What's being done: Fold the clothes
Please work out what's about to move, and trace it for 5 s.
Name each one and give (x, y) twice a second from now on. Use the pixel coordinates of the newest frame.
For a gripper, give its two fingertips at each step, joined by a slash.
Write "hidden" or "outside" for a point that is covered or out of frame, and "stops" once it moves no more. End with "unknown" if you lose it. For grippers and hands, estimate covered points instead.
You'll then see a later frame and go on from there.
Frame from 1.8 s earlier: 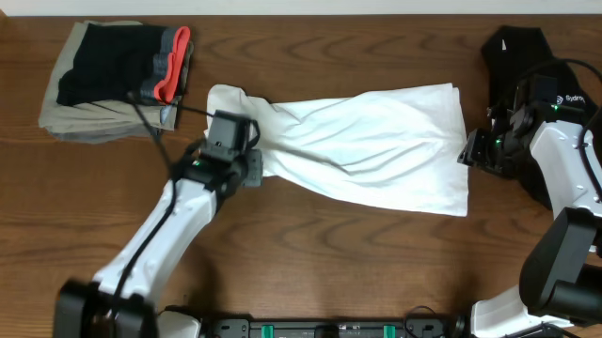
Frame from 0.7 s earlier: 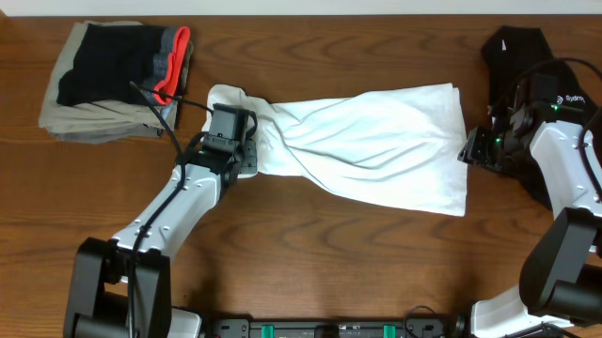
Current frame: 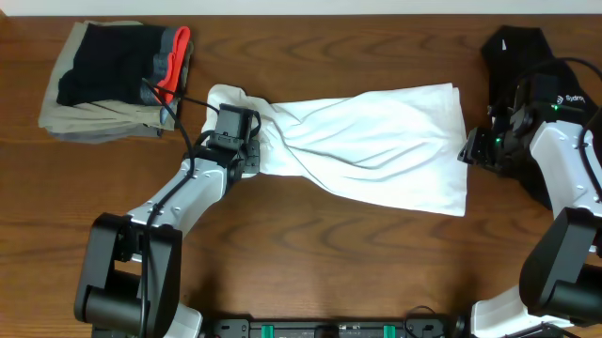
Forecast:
robot's left gripper: (237, 148)/(247, 149) (239, 148)/(248, 148) (243, 146)/(244, 146) (234, 142)/(235, 142) (236, 149)/(237, 149) (235, 154)/(236, 154) (234, 155)/(236, 155) (234, 156)/(235, 156) (228, 156)/(229, 156) (219, 173)/(220, 173) (220, 144)/(221, 144)
robot's right gripper: (460, 157)/(481, 164) (460, 158)/(481, 165) (460, 158)/(481, 166) (462, 161)/(479, 167) (445, 178)/(461, 183) (437, 204)/(460, 211) (448, 203)/(471, 212) (456, 206)/(456, 206) (477, 190)/(477, 190) (487, 193)/(488, 194) (494, 167)/(494, 167)

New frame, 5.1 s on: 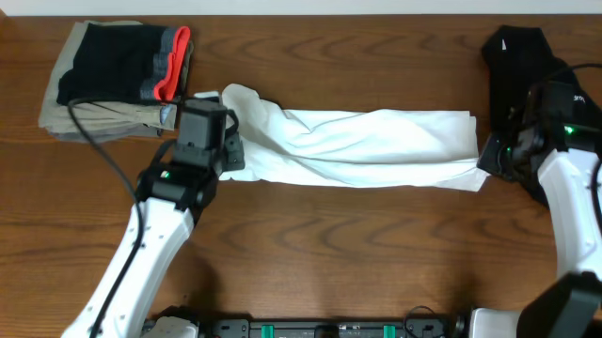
white t-shirt: (342, 146) (339, 142) (338, 141) (337, 141) (337, 141) (337, 141) (344, 141) (361, 142) (369, 141) (340, 142) (329, 143)
robot's left gripper: (223, 137)/(224, 137) (211, 123)/(212, 123) (216, 119)/(217, 119) (213, 117)/(227, 114) (203, 130)/(245, 125) (177, 131)/(223, 123) (155, 138)/(201, 125) (140, 142)/(186, 127) stops
robot's right gripper: (492, 163)/(492, 163) (489, 130)/(489, 130) (482, 129)/(483, 130) (464, 131)/(482, 138) (462, 125)/(489, 136) (455, 139)/(484, 149) (459, 138)/(459, 138) (486, 139)/(486, 139) (484, 117)/(484, 117) (399, 114)/(399, 114) (351, 132)/(362, 130)

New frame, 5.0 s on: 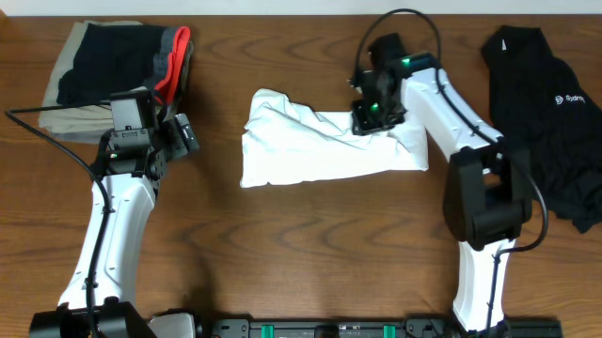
white t-shirt: (329, 143) (329, 143) (329, 143) (328, 142) (325, 139) (325, 139) (325, 139) (325, 139) (311, 140) (286, 143) (273, 143)
robot's left gripper: (138, 141)/(184, 127) (139, 141)/(184, 127) (139, 140)/(184, 126) (138, 139)/(184, 125) (138, 139)/(184, 125) (153, 136)/(197, 124) (214, 127)/(248, 127) (242, 130)/(272, 135) (270, 132)/(272, 133) (225, 139)/(225, 139) (209, 129)/(210, 129)
robot's right gripper: (351, 132)/(362, 130) (346, 139)/(362, 135) (352, 143)/(366, 140) (352, 121)/(352, 121) (332, 131)/(342, 128) (325, 136)/(348, 129) (382, 105)/(410, 104) (386, 106)/(416, 105) (387, 107)/(417, 106) (387, 108)/(417, 107) (372, 109)/(372, 109)

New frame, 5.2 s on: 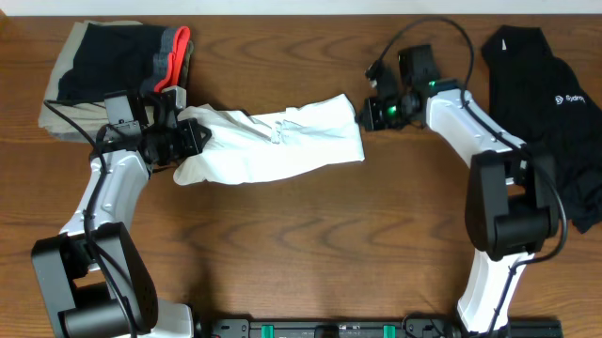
white t-shirt: (271, 142) (269, 145) (271, 139) (304, 139) (309, 133) (309, 132) (319, 132) (333, 132) (333, 132) (336, 134) (341, 137)
robot's left gripper: (209, 129)/(210, 129) (215, 134)/(215, 134) (244, 115)/(245, 115) (308, 118)/(309, 118) (325, 112)/(341, 119) (286, 87)/(326, 96) (179, 80)/(226, 77) (153, 92)/(200, 87) (153, 95)/(201, 90) stops
robot's right gripper: (355, 121)/(355, 121) (341, 134)/(341, 134) (337, 135)/(337, 135) (337, 135)/(337, 135) (337, 135)/(337, 135) (338, 135)/(338, 135) (350, 134)/(357, 135) (377, 110)/(397, 110) (332, 124)/(354, 120) (364, 140)/(364, 140) (399, 158)/(399, 158)

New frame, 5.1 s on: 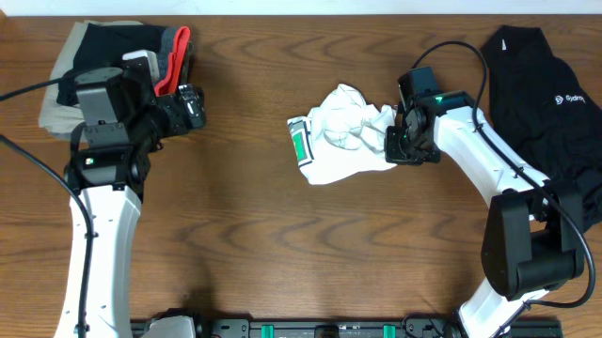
white t-shirt: (342, 137) (344, 137) (344, 137) (343, 138) (345, 140) (345, 140) (345, 140) (345, 140) (348, 139) (353, 136) (359, 133)
robot's right gripper: (396, 159)/(398, 159) (373, 127)/(396, 127) (349, 152)/(362, 150) (383, 174)/(383, 174) (373, 161)/(390, 160) (363, 120)/(366, 119) (365, 128)/(374, 127) (369, 126)/(378, 125) (367, 134)/(367, 134) (369, 112)/(369, 112) (391, 113)/(398, 113)

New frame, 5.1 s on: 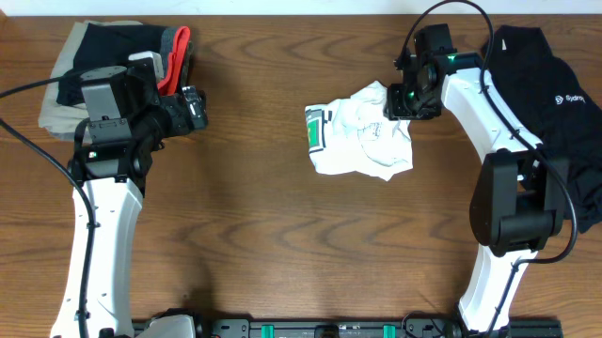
white t-shirt: (360, 132) (360, 132) (347, 135) (326, 138) (309, 145) stops
robot's left gripper: (158, 99)/(205, 94) (159, 99)/(205, 95) (158, 98)/(205, 95) (159, 99)/(205, 95) (164, 100)/(210, 97) (259, 102)/(302, 104) (250, 156)/(291, 155) (261, 160)/(263, 160) (266, 156)/(266, 156) (266, 144)/(267, 144) (286, 162)/(287, 162)
robot's right gripper: (384, 113)/(405, 113) (399, 96)/(430, 97) (386, 129)/(412, 131) (353, 140)/(375, 139) (327, 124)/(360, 120) (414, 64)/(452, 73) (432, 73)/(463, 81) (423, 68)/(448, 72) (417, 68)/(443, 71) stops

